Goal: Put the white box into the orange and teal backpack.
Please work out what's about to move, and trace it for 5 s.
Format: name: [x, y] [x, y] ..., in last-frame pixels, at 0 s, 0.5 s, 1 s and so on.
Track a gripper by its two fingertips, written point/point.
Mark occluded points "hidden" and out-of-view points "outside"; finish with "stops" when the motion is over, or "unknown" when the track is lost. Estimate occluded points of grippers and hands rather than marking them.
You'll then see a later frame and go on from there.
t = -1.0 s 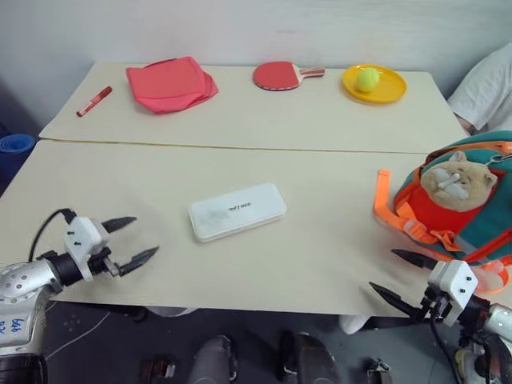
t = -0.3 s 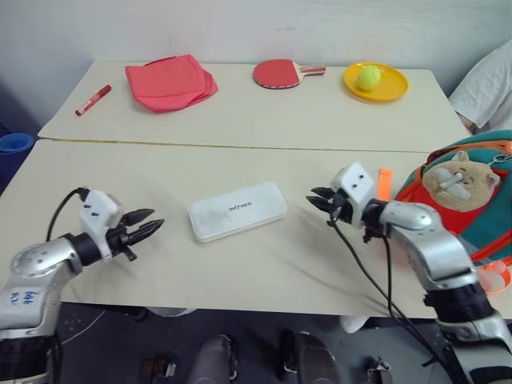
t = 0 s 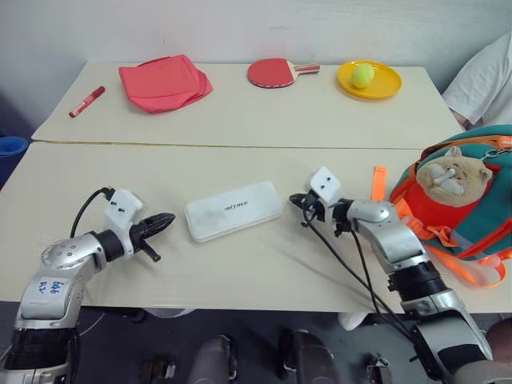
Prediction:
white box: [237, 212] [238, 218] [254, 240] [253, 240] [251, 239] [261, 235] [270, 231] [264, 222] [241, 204] [189, 156] [175, 108]
orange and teal backpack: [466, 203] [466, 203] [466, 203] [466, 203] [466, 203] [466, 203] [466, 203] [458, 197] [444, 188] [365, 202] [339, 208]
beige plush zipper charm: [456, 182] [456, 182] [456, 182] [456, 182] [456, 182] [456, 182] [456, 182] [434, 171] [398, 153] [287, 192] [286, 222]
left gripper: [174, 214]/[176, 217] [187, 216]/[188, 218] [198, 226]/[200, 230] [201, 228]/[188, 236] [228, 222]/[213, 234] [238, 227]/[225, 236] [248, 232]/[237, 237] [241, 226]/[231, 231] [221, 209]/[213, 216] [170, 164]/[163, 173] [144, 125]/[137, 140]
right gripper: [290, 196]/[289, 198] [285, 210]/[284, 214] [315, 247]/[314, 250] [318, 238]/[316, 241] [302, 230]/[301, 234] [361, 258]/[345, 270] [421, 286]/[389, 307] [441, 261]/[407, 275] [390, 210]/[368, 217] [327, 246]/[312, 257] [330, 249]/[319, 259]

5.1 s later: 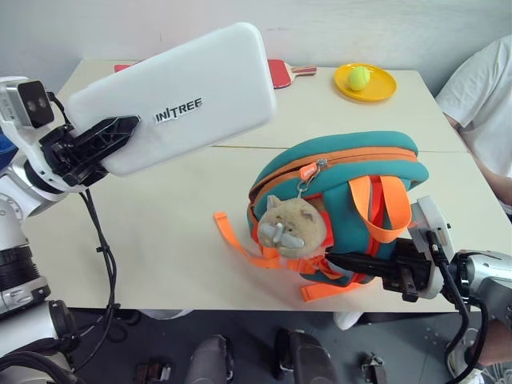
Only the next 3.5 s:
white box: [174, 99] [217, 176] hidden hidden hidden hidden hidden hidden
orange and teal backpack: [337, 208] [346, 205] [347, 199] [337, 195] [339, 194] [332, 193] stops
beige plush zipper charm: [292, 227] [298, 226] [290, 216] [274, 210] [280, 204] [265, 185] [230, 197] [231, 218]
left gripper: [140, 118]/[133, 134] [194, 182]/[184, 190] [288, 182]/[283, 192] [243, 172]/[239, 213] [274, 172]/[269, 224] [249, 170]/[252, 187] [218, 187]/[222, 199] [186, 233]/[194, 253]
right gripper: [334, 246]/[324, 256] [332, 246]/[321, 255] [323, 241]/[311, 249] [317, 233]/[306, 240] [310, 231]/[298, 238] [310, 231]/[297, 238] [310, 229]/[299, 235] [362, 241]/[345, 265]

